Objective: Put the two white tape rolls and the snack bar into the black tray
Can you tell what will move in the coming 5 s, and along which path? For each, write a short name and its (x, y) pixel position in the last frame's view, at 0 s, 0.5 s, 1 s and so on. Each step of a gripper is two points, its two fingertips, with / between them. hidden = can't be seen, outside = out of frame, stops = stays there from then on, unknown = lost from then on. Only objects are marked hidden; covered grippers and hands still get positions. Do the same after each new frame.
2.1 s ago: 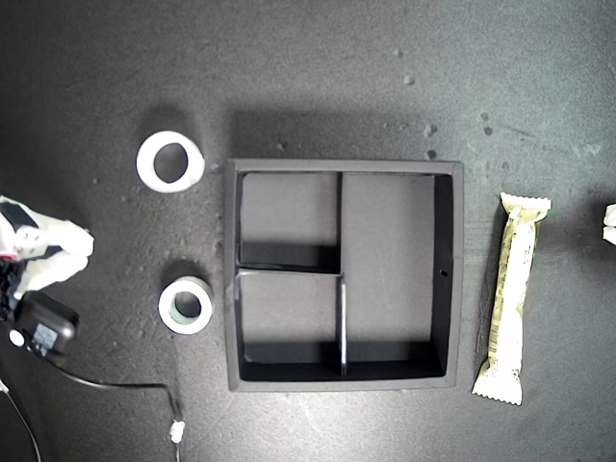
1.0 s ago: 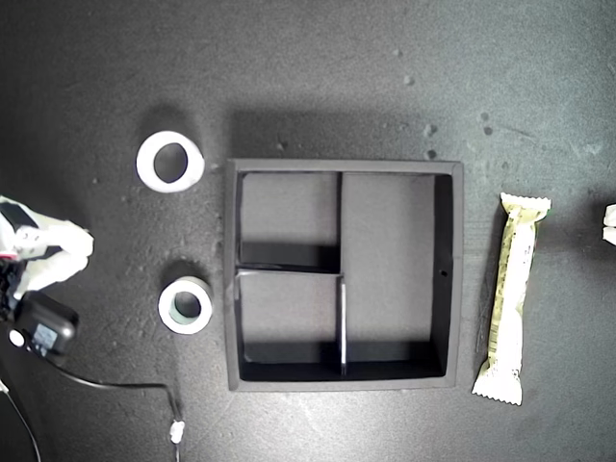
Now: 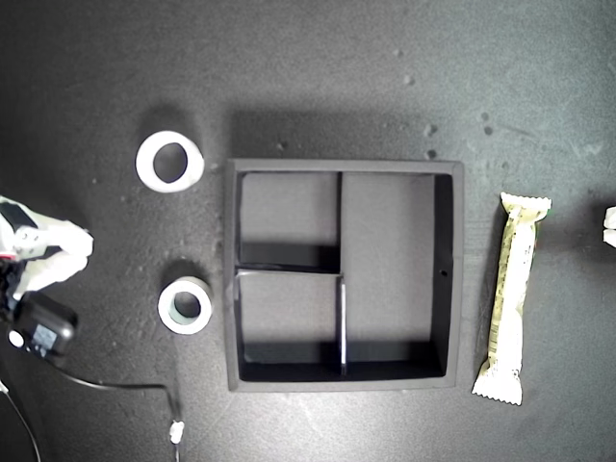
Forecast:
wide white tape roll: (170, 162) (170, 162) (170, 162) (170, 162) (170, 162) (170, 162) (170, 162) (170, 162) (170, 162) (193, 171) (215, 180)
left gripper: (91, 243)/(87, 258) (91, 243)/(87, 258) (91, 236)/(87, 252) (90, 224)/(87, 243) (91, 200)/(91, 225) (115, 209)/(118, 233) (152, 191)/(152, 230) (155, 157)/(148, 208) (169, 154)/(153, 204) (194, 168)/(180, 210) (219, 182)/(207, 216)
right gripper: (604, 222)/(603, 236) (604, 222)/(603, 236) (604, 219)/(603, 232) (603, 216)/(602, 229) (593, 215)/(591, 230) (573, 208)/(570, 226) (577, 189)/(573, 208) outside (571, 264)/(597, 302) (541, 275)/(571, 304) (512, 286)/(545, 307)

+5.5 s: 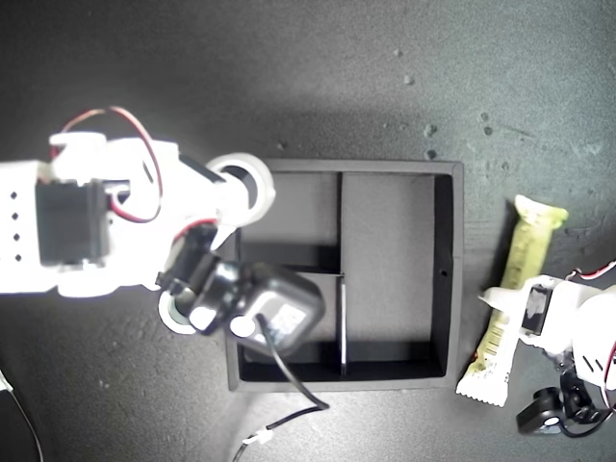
wide white tape roll: (238, 190) (261, 192) (284, 195) (283, 202) stops
small white tape roll: (186, 305) (186, 305) (186, 305) hidden hidden (186, 305) (186, 305) (185, 304) (181, 308) (175, 313) (171, 318)
yellow-green snack bar: (512, 301) (471, 320) (431, 338) (390, 314) (380, 290) (379, 286) (387, 286) stops
left gripper: (244, 196)/(234, 221) (266, 200)/(254, 225) (287, 203)/(275, 228) (285, 232)/(261, 271) (228, 266)/(198, 310) (188, 289)/(178, 335) (187, 287)/(180, 333) (185, 287)/(177, 332) (179, 295)/(174, 338) (173, 304)/(171, 345) (169, 312)/(169, 352)
right gripper: (482, 296)/(520, 309) (440, 323)/(480, 330) (397, 349)/(441, 350) (378, 335)/(425, 342) (465, 233)/(508, 246) outside outside outside outside outside outside

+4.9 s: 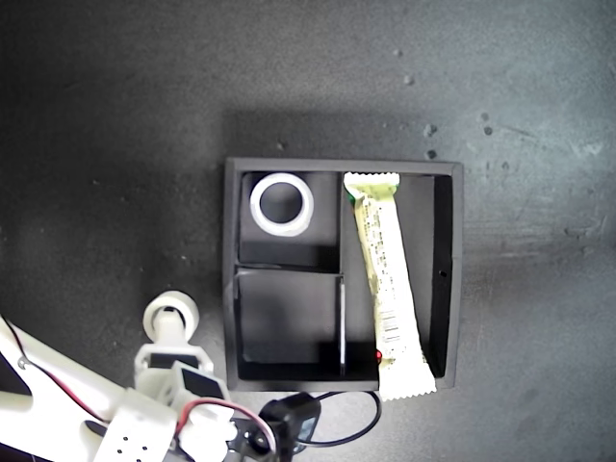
wide white tape roll: (282, 204) (282, 204) (282, 204) (282, 204) (285, 199) (288, 193) stops
small white tape roll: (171, 318) (171, 318) (171, 318) (171, 318) (157, 318) (167, 326) (244, 333) (280, 324) (278, 314) (275, 303) (274, 299)
yellow-green snack bar: (389, 286) (389, 286) (389, 286) (389, 286) (387, 285) (379, 284) (371, 283) stops
left gripper: (168, 312)/(168, 351) (170, 311)/(172, 353) (168, 308)/(170, 351) (169, 309)/(172, 348) (158, 315)/(160, 345) (166, 328)/(165, 353) (239, 339)/(231, 362) (252, 318)/(242, 343) (195, 277)/(180, 308) (138, 237)/(119, 274) (125, 221)/(109, 249)

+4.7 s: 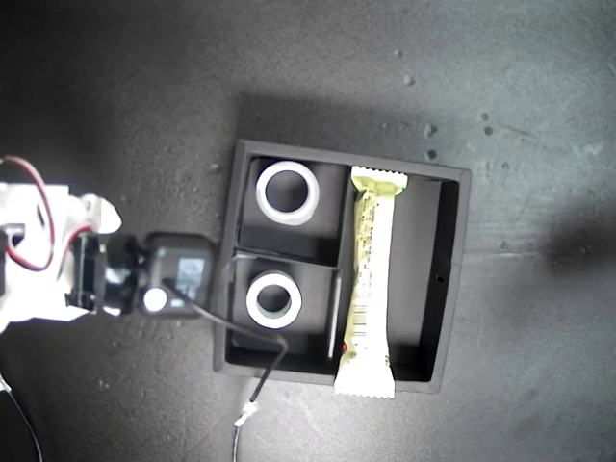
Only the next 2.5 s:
left gripper: (115, 220)/(94, 260) (134, 215)/(121, 241) (134, 206)/(132, 227) (119, 200)/(119, 219) (103, 194)/(103, 212) (90, 190)/(90, 206)
right gripper: outside (603, 239)/(603, 256) (587, 236)/(588, 254) (590, 231)/(591, 248) (599, 224)/(600, 240) (606, 219)/(606, 235)

